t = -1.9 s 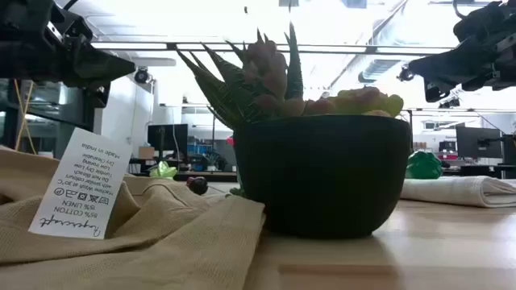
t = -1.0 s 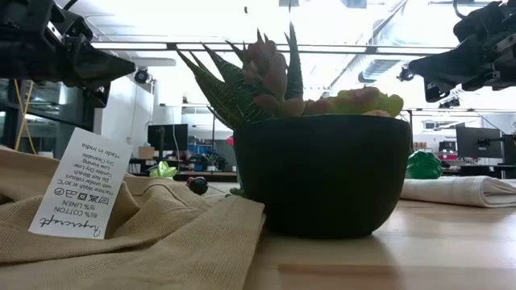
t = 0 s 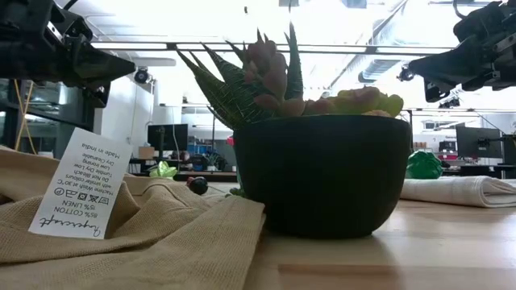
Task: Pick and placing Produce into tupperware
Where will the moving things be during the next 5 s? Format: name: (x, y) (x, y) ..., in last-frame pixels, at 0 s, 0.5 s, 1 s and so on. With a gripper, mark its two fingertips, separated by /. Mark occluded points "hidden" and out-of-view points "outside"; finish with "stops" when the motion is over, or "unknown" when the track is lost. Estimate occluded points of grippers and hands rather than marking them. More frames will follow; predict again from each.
robot's left gripper: (135, 68)/(135, 68) (135, 68)/(135, 68) (135, 68)/(135, 68) (135, 66)/(135, 66) (135, 67)/(135, 67) (136, 69)/(136, 69) outside outside outside outside (178, 0)/outside
robot's right gripper: (410, 68)/(410, 68) (410, 68)/(410, 68) (410, 68)/(410, 68) (410, 54)/(410, 54) (403, 57)/(403, 57) (397, 65)/(397, 65) (401, 29)/(401, 29) outside (375, 5)/(379, 20) (406, 59)/(421, 67) (394, 86)/(405, 89)

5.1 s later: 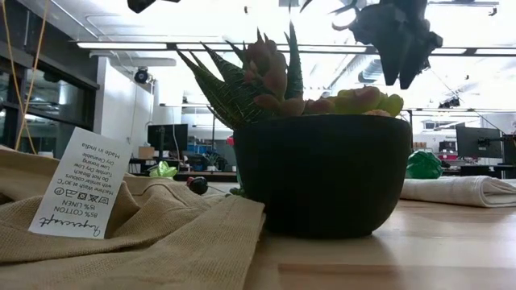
green toy bell pepper: (423, 168) (423, 168) (423, 168) (423, 168) (423, 168) (423, 168) (422, 168) (414, 160) (402, 132) (376, 98) (340, 78)
robot's left gripper: outside (174, 5)/outside (168, 11)/outside stops
robot's right gripper: (392, 85)/(405, 89) (399, 105)/(425, 106) (408, 150)/(441, 153) (403, 167)/(438, 169) (405, 167)/(436, 170) (410, 167)/(434, 170) (411, 168)/(432, 169) (402, 157)/(422, 160) (394, 129)/(411, 132) (366, 97)/(383, 104) (328, 70)/(343, 83)

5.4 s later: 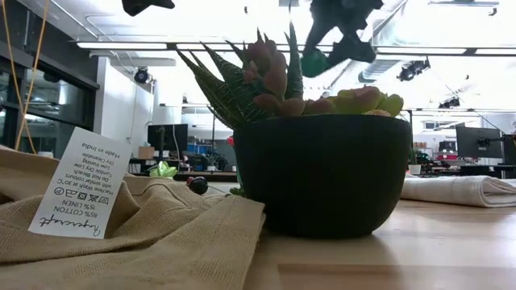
green toy bell pepper: (314, 63) (286, 33) (283, 34) (288, 47) (291, 55) (291, 54) (289, 52) hidden hidden hidden hidden
robot's right gripper: (307, 54)/(319, 70) (286, 19)/(293, 42) (283, 22)/(289, 43) (286, 38)/(292, 56) (293, 48)/(298, 64) (293, 45)/(297, 61) (287, 38)/(291, 55) (275, 60)/(280, 75) (268, 81)/(274, 96) (266, 106)/(273, 119) (272, 120)/(279, 130)

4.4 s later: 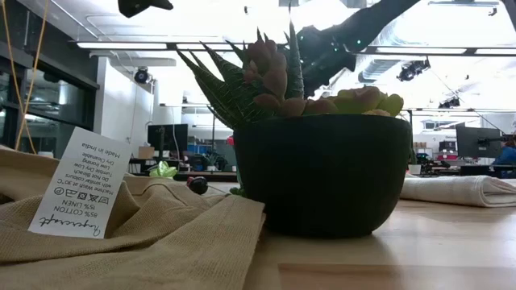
robot's right gripper: (266, 103)/(272, 117) (272, 119)/(278, 129) (275, 127)/(279, 132) (276, 124)/(280, 129) (271, 124)/(274, 129) (274, 138)/(277, 142) (276, 149)/(279, 152) (277, 157)/(279, 160) (275, 163)/(277, 166) stops

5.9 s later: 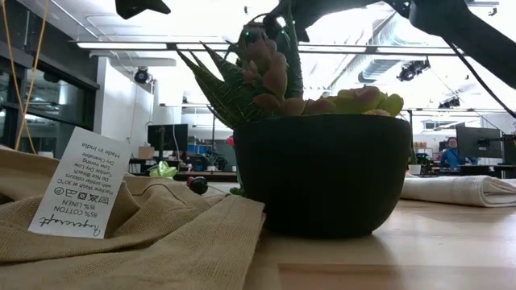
robot's left gripper: (168, 12)/outside (169, 12)/outside (169, 12)/outside (169, 12)/outside (169, 12)/outside (169, 12)/outside (169, 14)/outside (169, 16)/outside (168, 17)/outside (161, 22)/(164, 1) (161, 22)/(164, 1)
robot's right gripper: (256, 115)/(261, 122) (249, 78)/(256, 91) (260, 32)/(265, 48) outside/(286, 5) (280, 6)/(284, 23) (317, 32)/(323, 50) (359, 64)/(372, 79) (377, 92)/(393, 101) (382, 132)/(399, 135) (373, 147)/(390, 149) (376, 161)/(392, 162)

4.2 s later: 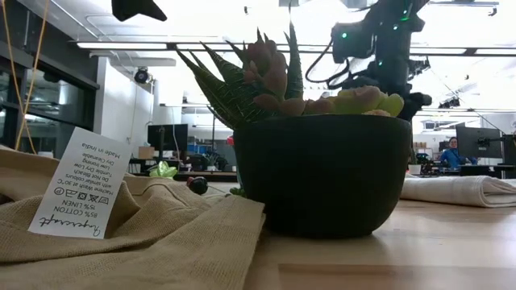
robot's right gripper: (376, 140)/(393, 142) (374, 151)/(391, 152) (375, 164)/(391, 165) (373, 164)/(389, 165) (375, 163)/(391, 165) (375, 163)/(391, 166) (376, 163)/(391, 165) (380, 153)/(394, 156) (393, 141)/(409, 148) (389, 156)/(403, 160) (384, 164)/(399, 167)

